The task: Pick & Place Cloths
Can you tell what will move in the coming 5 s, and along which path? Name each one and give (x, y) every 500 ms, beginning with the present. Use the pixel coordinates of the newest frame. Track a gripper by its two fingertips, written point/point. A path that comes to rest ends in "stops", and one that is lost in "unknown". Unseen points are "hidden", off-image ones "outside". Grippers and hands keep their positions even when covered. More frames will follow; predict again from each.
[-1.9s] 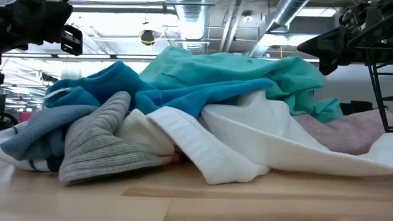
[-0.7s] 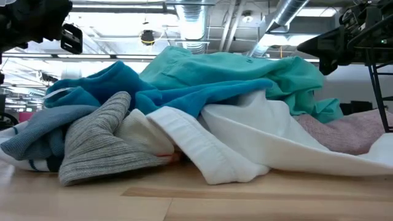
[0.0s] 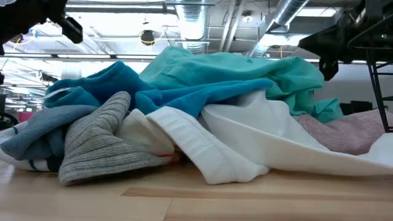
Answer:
mint green garment: (239, 86) (239, 86) (239, 86) (239, 86) (239, 86) (243, 92) (233, 74) (230, 56) (207, 34) (183, 12) (163, 3)
robot's left gripper: outside outside outside (227, 32)/(225, 23) (233, 68)/(230, 61) (219, 101)/(219, 103) (216, 49)/(217, 49) (213, 31)/(213, 31) outside outside outside
robot's right gripper: (294, 43)/(294, 43) (298, 15)/(298, 16) (298, 17)/(297, 18) (295, 37)/(294, 41) (297, 29)/(292, 48) (297, 29)/(292, 49) (292, 20)/(288, 35) (240, 18)/(240, 29) (188, 26)/(194, 31) outside outside

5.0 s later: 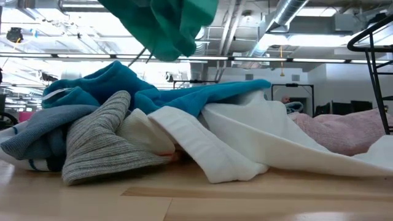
mint green garment: (163, 3) (166, 6) (173, 11) (177, 10) (176, 7) (152, 7) (107, 12) hidden hidden hidden hidden

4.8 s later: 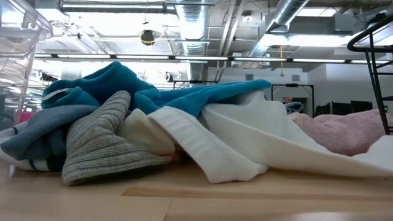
clear plastic bin: (12, 68) (14, 68) (15, 68) (15, 68) (16, 68) (19, 68) (17, 53) (11, 32) (7, 25) stops

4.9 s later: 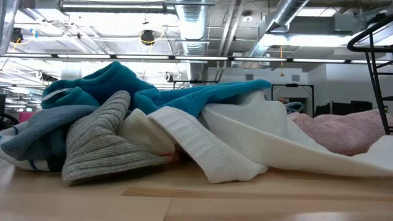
blue plaid cloth: (264, 120) (264, 120) (264, 120) (264, 120) (264, 120) (264, 120) (264, 120) (258, 114) (261, 90) (281, 41) hidden
robot's left gripper: outside outside outside outside (157, 16)/outside outside (140, 3)/outside stops
robot's right gripper: outside outside outside/(231, 1) outside (245, 36)/(251, 43) (221, 100)/(229, 102) (209, 130)/(216, 131) (217, 145)/(218, 146) (208, 75)/(209, 75) outside outside

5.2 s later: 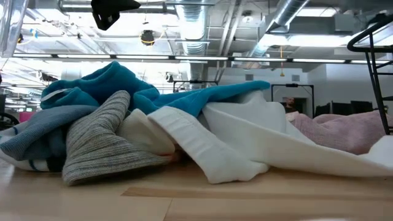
blue plaid cloth: hidden hidden (379, 34) (389, 67) (391, 74) stops
pink cloth: (338, 132) (338, 132) (338, 132) (338, 132) (338, 132) (338, 132) (338, 132) (337, 132) (328, 132) (305, 122) (275, 100)
turquoise blue cloth: (144, 95) (144, 95) (144, 95) (144, 95) (144, 95) (144, 95) (144, 95) (144, 95) (142, 96) (138, 97) (136, 98)
robot's right gripper: outside outside outside outside outside outside outside/(342, 4) (275, 83)/(272, 88) (286, 157)/(277, 151) (264, 151)/(264, 150) (252, 112)/(253, 112)

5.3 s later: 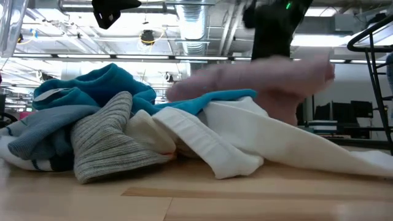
blue plaid cloth: (391, 74) (391, 74) (391, 74) (388, 82) (368, 108) (354, 114) (350, 110) (344, 107) stops
pink cloth: (258, 87) (270, 21) hidden (380, 23) (362, 32) (347, 36) (340, 36) (332, 36) stops
black wire basket: (379, 83) (379, 83) (379, 83) (376, 84) (356, 92) (342, 97) (338, 98) (333, 98) stops
turquoise blue cloth: (135, 98) (135, 98) (135, 98) (135, 98) (135, 98) (135, 98) (135, 98) (135, 98) (135, 99) (141, 88) (150, 69)
white cloth: (262, 141) (262, 141) (262, 141) (259, 140) (248, 138) (238, 137) (234, 136) (232, 136) stops
robot's left gripper: (139, 4)/outside (139, 4)/outside (139, 4)/outside (140, 5)/outside (142, 8)/outside (142, 8)/outside outside (162, 27)/outside (181, 95)/(174, 87) (165, 124)/(161, 125) (173, 27)/(173, 27)
robot's right gripper: (250, 70)/(251, 71) outside outside outside outside outside outside outside outside outside outside

